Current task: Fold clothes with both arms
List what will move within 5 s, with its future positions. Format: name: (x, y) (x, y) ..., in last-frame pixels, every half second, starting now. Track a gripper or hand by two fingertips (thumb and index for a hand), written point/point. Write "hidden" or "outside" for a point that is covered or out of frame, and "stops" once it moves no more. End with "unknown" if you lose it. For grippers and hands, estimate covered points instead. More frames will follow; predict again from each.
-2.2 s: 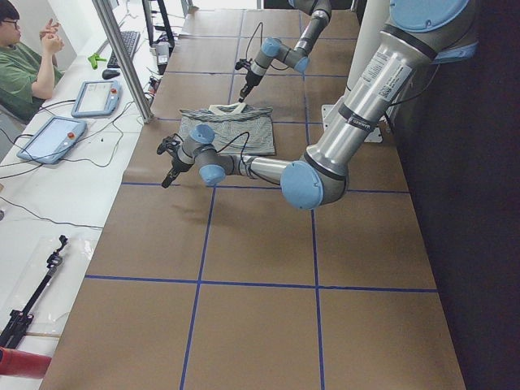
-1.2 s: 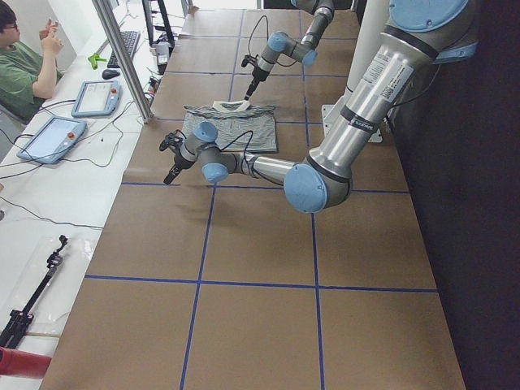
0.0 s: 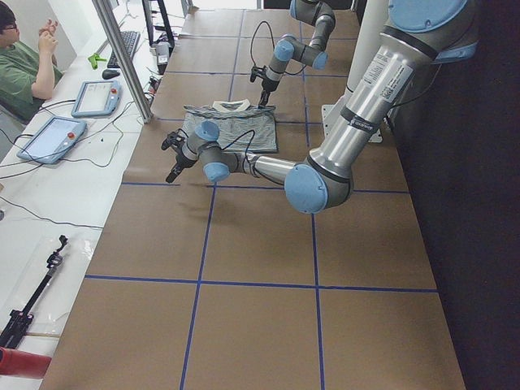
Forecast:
hand on the left: (49, 20)/(57, 22) (48, 21)/(51, 20) (47, 22)/(44, 18) (46, 22)/(41, 17) stops
hand on the right: (45, 32)/(51, 32) (52, 43)/(58, 45) (59, 54)/(64, 57) (62, 59)/(67, 63) stops
robot's right gripper: (260, 110)/(261, 106) (261, 107)/(261, 107) (262, 103)/(262, 103) (265, 102)/(265, 101) (265, 106)/(265, 101) (264, 108)/(264, 104) (264, 108)/(264, 105) (264, 107)/(264, 106) (264, 106)/(264, 106) (265, 98)/(265, 98) (267, 97)/(267, 96)

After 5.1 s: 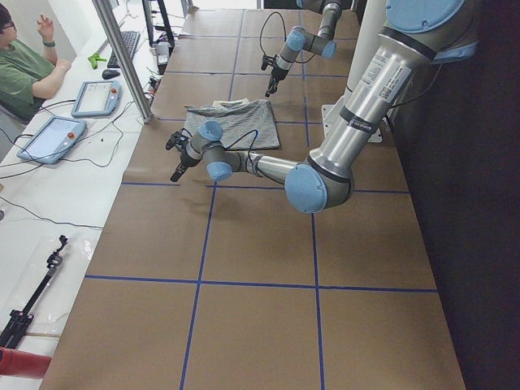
hand on the right: (62, 59)/(67, 63) (62, 59)/(67, 63) (61, 58)/(67, 61) (50, 47)/(56, 45) (39, 35)/(45, 29) (37, 35)/(43, 28) stops
robot's left gripper: (173, 180)/(183, 167) (178, 172)/(188, 158) (214, 153)/(219, 135) (258, 147)/(259, 129) (275, 148)/(272, 138) (276, 148)/(274, 141) (277, 150)/(274, 141) (278, 146)/(277, 144) stops
robot's right gripper: (267, 97)/(267, 96) (268, 93)/(268, 85) (270, 87)/(270, 82) (269, 86)/(270, 82) (268, 86)/(270, 82) (269, 86)/(270, 82) (269, 86)/(270, 82) (269, 86)/(270, 82) (267, 90)/(271, 85) (265, 96)/(271, 91) (263, 104)/(269, 98)

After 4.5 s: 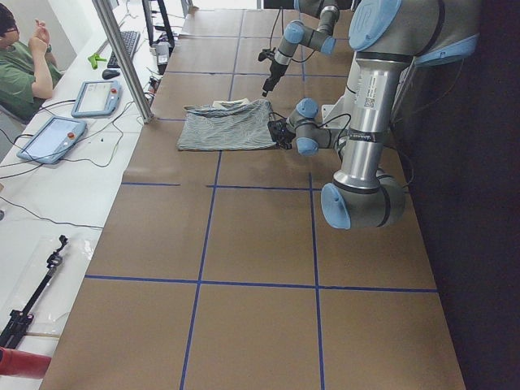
striped shirt with cream collar: (229, 125) (229, 125) (229, 125) (229, 125) (229, 125) (230, 125) (236, 124) (252, 121) (266, 119) (262, 122) (260, 122)
hand on the right: (34, 36)/(40, 29) (34, 36)/(40, 30) (35, 36)/(40, 30) (35, 36)/(40, 30) (34, 37)/(40, 31) (36, 38)/(43, 33) (48, 43)/(54, 41) (54, 51)/(61, 51) (60, 58)/(67, 61) stops
robot's left gripper: (278, 145)/(278, 145) (278, 145)/(278, 145) (279, 145)/(279, 144) (280, 144)/(280, 144) (281, 144)/(280, 144) (281, 144)/(280, 144) (283, 131)/(283, 130) (298, 104)/(298, 104) (295, 107)/(295, 106) (275, 116)/(275, 116) (259, 121)/(259, 121)
robot's right gripper: (265, 97)/(271, 91) (262, 105)/(269, 98) (262, 109)/(269, 102) (264, 112)/(270, 104) (263, 114)/(268, 108) (266, 110)/(266, 110) (268, 100)/(269, 100) (288, 77)/(288, 77) (287, 82)/(287, 82) (266, 93)/(267, 93) (254, 101)/(254, 101)

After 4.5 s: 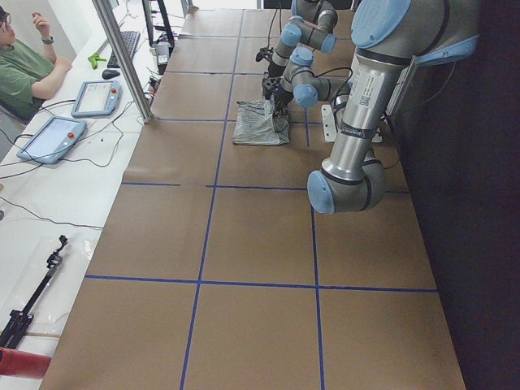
hand on the left: (37, 19)/(32, 15) (31, 24)/(27, 21) (26, 30)/(21, 26) (22, 34)/(16, 31) (21, 33)/(16, 29) (21, 32)/(16, 28) (21, 32)/(16, 28) (21, 32)/(16, 28) (22, 31)/(16, 26) (22, 27)/(16, 22) (23, 24)/(16, 18)
robot's left gripper: (274, 117)/(274, 116) (258, 122)/(258, 121) (248, 131)/(248, 131) (245, 137)/(245, 136) (242, 138)/(242, 133) (234, 142)/(237, 128) (233, 144)/(237, 129) (234, 144)/(237, 129) (234, 144)/(238, 129) (234, 145)/(238, 130) (243, 145)/(245, 130)
robot's right gripper: (265, 94)/(266, 93) (253, 102)/(254, 101) (250, 103)/(250, 102) (249, 105)/(249, 104) (247, 106)/(250, 103) (249, 110)/(255, 101) (258, 117)/(261, 105) (259, 119)/(260, 107) (242, 118)/(245, 105) (221, 104)/(225, 91) (213, 96)/(217, 84)

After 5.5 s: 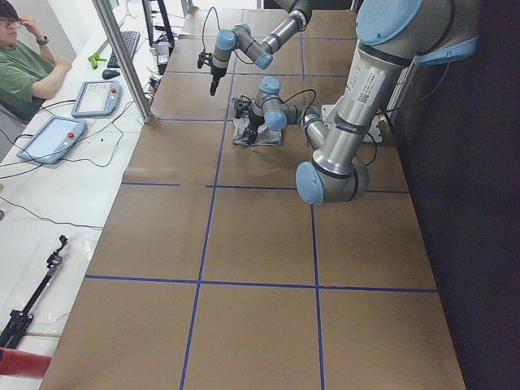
hand on the left: (23, 24)/(16, 18) (23, 24)/(16, 18) (23, 25)/(16, 18) (22, 27)/(16, 19) (22, 28)/(16, 21) (22, 30)/(16, 23) (21, 31)/(16, 25) stops
robot's left gripper: (249, 144)/(250, 130) (245, 145)/(246, 131) (230, 150)/(231, 137) (210, 148)/(215, 134) (206, 147)/(212, 134) (206, 147)/(212, 134) (206, 147)/(212, 133) (208, 145)/(214, 131) (218, 139)/(226, 125) (214, 148)/(227, 135) (195, 196)/(213, 180)
robot's right gripper: (213, 96)/(217, 84) (214, 95)/(217, 84) (214, 95)/(218, 84) (221, 99)/(225, 88) (232, 108)/(235, 101) (235, 106)/(236, 105) (231, 101)/(231, 101) (226, 99)/(229, 93) (220, 76)/(223, 66) (234, 36)/(232, 27) (248, 7)/outside

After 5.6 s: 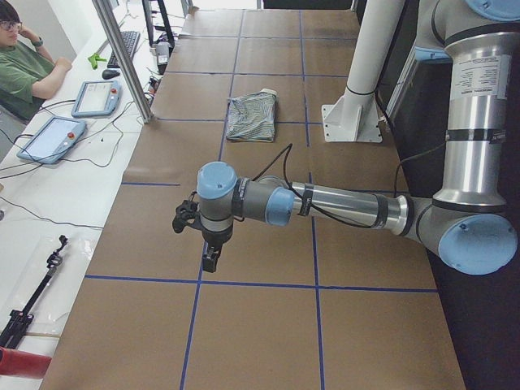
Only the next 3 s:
hand on the left: (21, 32)/(17, 26) (21, 32)/(17, 26) (21, 32)/(17, 26) (21, 32)/(17, 26) (23, 32)/(20, 26) (34, 29)/(35, 23) (46, 25)/(51, 20)
robot's left gripper: (213, 268)/(223, 242) (241, 284)/(246, 255) stops

